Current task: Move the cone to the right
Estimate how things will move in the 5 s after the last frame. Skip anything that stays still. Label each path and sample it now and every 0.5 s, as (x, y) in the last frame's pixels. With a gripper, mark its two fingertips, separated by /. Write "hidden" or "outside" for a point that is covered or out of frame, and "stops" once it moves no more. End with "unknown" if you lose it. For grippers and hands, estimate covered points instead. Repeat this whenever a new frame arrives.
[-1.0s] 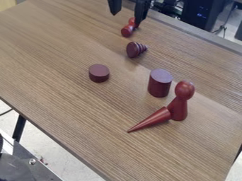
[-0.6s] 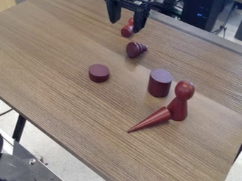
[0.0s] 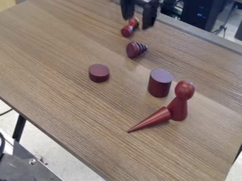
purple ridged cone: (136, 50) (137, 50) (141, 52) (139, 51) (137, 51) (138, 51) (148, 44) (169, 36) (183, 47) (189, 63) (191, 72)
black robot gripper: (126, 20)/(146, 29) (128, 41)/(147, 49) (124, 50)/(144, 58) (124, 48)/(144, 58) (125, 51)/(146, 60) (127, 51)/(143, 59) (137, 45)/(152, 52) (158, 35)/(172, 44) (171, 46)/(185, 56) (178, 62)/(191, 72) (179, 73)/(193, 82)

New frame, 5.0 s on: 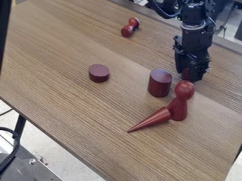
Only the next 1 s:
purple ridged cone: (191, 72) (187, 71) (183, 70)
black robot gripper: (179, 73)/(193, 82) (174, 66)/(192, 76) (169, 59)/(192, 71)

